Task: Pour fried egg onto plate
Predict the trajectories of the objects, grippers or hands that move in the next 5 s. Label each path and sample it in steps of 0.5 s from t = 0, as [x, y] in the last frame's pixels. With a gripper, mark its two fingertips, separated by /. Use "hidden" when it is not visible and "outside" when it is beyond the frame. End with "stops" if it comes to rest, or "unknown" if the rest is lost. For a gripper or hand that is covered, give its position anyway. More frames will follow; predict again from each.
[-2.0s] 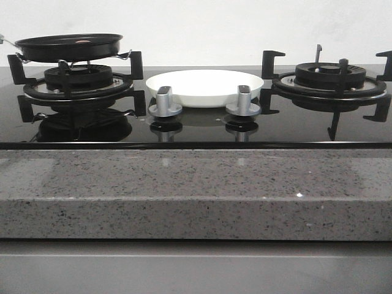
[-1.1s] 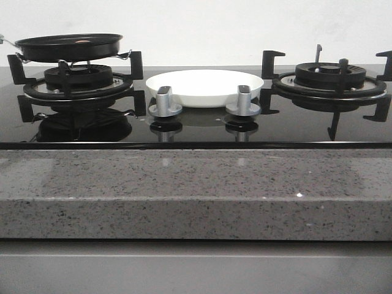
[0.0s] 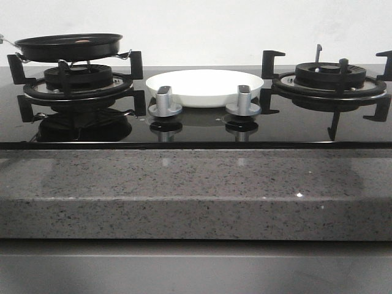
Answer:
white plate: [205, 88] [205, 88] [205, 88] [205, 88] [205, 88] [205, 88] [205, 88] [205, 88] [205, 88] [205, 89] [196, 34]
right gripper: outside outside outside outside outside outside [268, 30]/[299, 33] [249, 66]/[268, 66] [249, 87]/[261, 89] [254, 87]/[258, 86] [248, 33]/[253, 32]

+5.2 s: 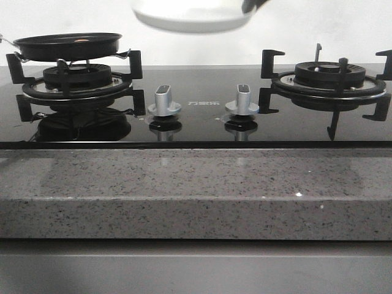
white plate: [193, 12] [199, 39] [204, 65] [208, 85] stops
right gripper: [246, 12]/[252, 10] [257, 35]/[263, 33] [268, 58]/[274, 57] [276, 76]/[282, 74] stops

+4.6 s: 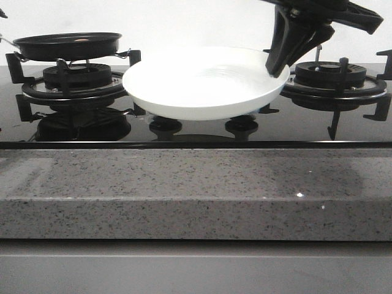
black frying pan: [67, 47] [67, 46] [69, 44] [72, 39] [92, 19] [126, 3] [178, 9] [171, 6] [163, 4] [121, 11] [70, 26]
fried egg: [78, 44] hidden hidden [77, 39] [98, 19] [132, 3] [192, 13] [182, 11] [197, 52] [204, 71] [204, 71]

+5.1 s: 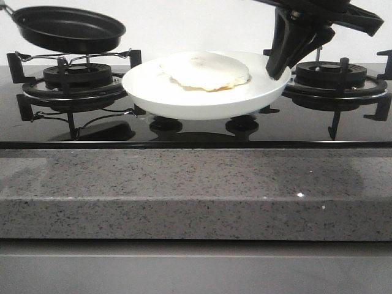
white plate: [206, 85] [206, 85] [206, 85] [206, 85] [206, 85] [206, 85] [201, 72] [188, 38] [186, 26] [200, 70] [200, 90]
black frying pan: [67, 29] [71, 44] [70, 47] stops
fried egg: [204, 71] [204, 71] [204, 71] [204, 71] [204, 71] [204, 71] [200, 58] [189, 26] [186, 16] [200, 62] [201, 81]
right gripper: [273, 78]/[279, 76] [273, 78]/[279, 76] [273, 78]/[279, 76] [273, 78]/[279, 76] [273, 78]/[279, 76] [273, 78]/[279, 76] [268, 66]/[274, 64] [256, 35]/[262, 34] [243, 23]/[249, 21] [251, 63]/[256, 62] [249, 77]/[262, 79]

